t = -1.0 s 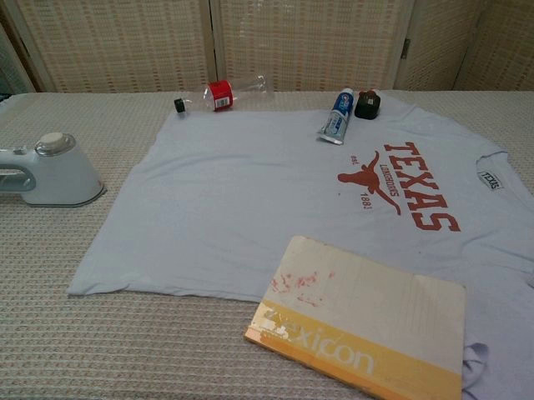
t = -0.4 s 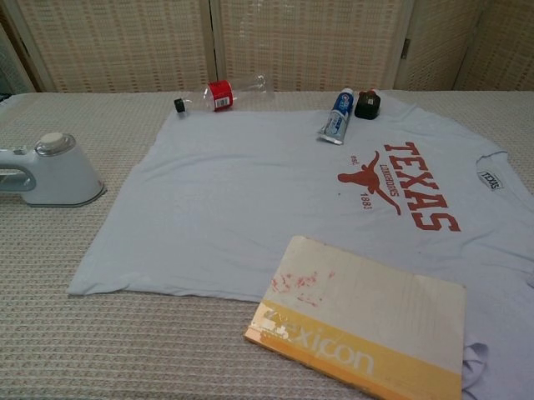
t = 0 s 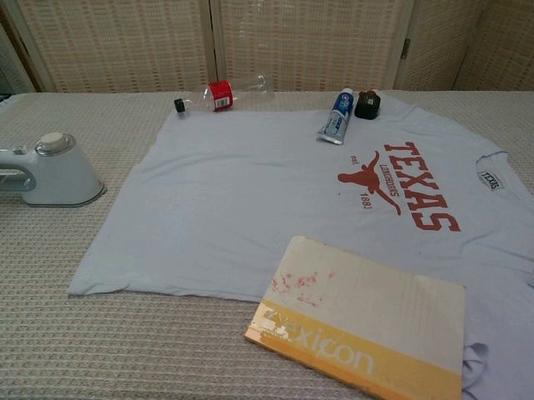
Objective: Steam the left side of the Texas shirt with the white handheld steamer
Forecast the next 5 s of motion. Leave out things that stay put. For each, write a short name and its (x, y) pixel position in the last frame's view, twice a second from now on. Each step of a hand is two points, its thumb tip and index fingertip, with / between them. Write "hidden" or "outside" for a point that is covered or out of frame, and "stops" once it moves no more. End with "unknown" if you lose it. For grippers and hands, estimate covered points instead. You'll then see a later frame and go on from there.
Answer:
white handheld steamer: (50, 172) (50, 172) (50, 172) (50, 172) (54, 163) (90, 147) (163, 138) (198, 165) (176, 170) (114, 149) (177, 160)
left robot hand: outside (6, 178)/(23, 123) (23, 181)/(34, 142) (24, 178)/(24, 147) (34, 172)/(29, 138) (71, 157)/(66, 122) (142, 146)/(143, 109) (177, 165)/(181, 130) (157, 170)/(161, 139) (97, 155)/(96, 125) (157, 163)/(160, 130)
right robot hand: outside outside outside outside outside (508, 217)/(468, 193) (442, 236)/(396, 220) (432, 238)/(384, 225) stops

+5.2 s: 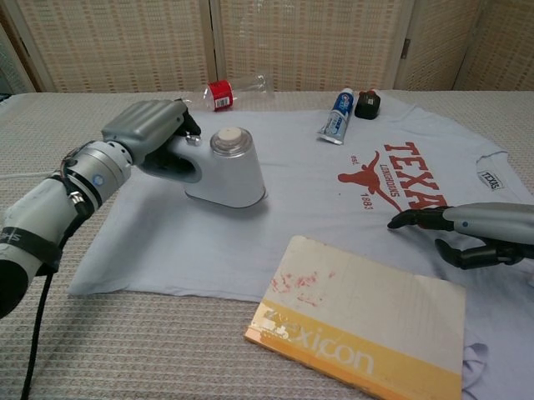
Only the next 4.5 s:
white handheld steamer: (215, 168) (189, 176) (116, 160) (131, 159) (193, 187) (170, 193) (86, 175) (45, 169) (41, 179) (35, 183)
left robot hand: (194, 169)/(200, 134) (169, 177)/(175, 145) (98, 166)/(98, 135) (112, 167)/(111, 132) (170, 190)/(177, 154) (149, 194)/(156, 160) (64, 182)/(65, 148) (22, 179)/(20, 145) (23, 188)/(23, 154) outside
right robot hand: (436, 240)/(388, 226) (435, 240)/(386, 226) (432, 242)/(384, 227) (435, 242)/(386, 227) (437, 242)/(388, 227) (437, 240)/(388, 225) (447, 219)/(398, 199) (491, 174)/(450, 144) (532, 143)/(502, 110) outside

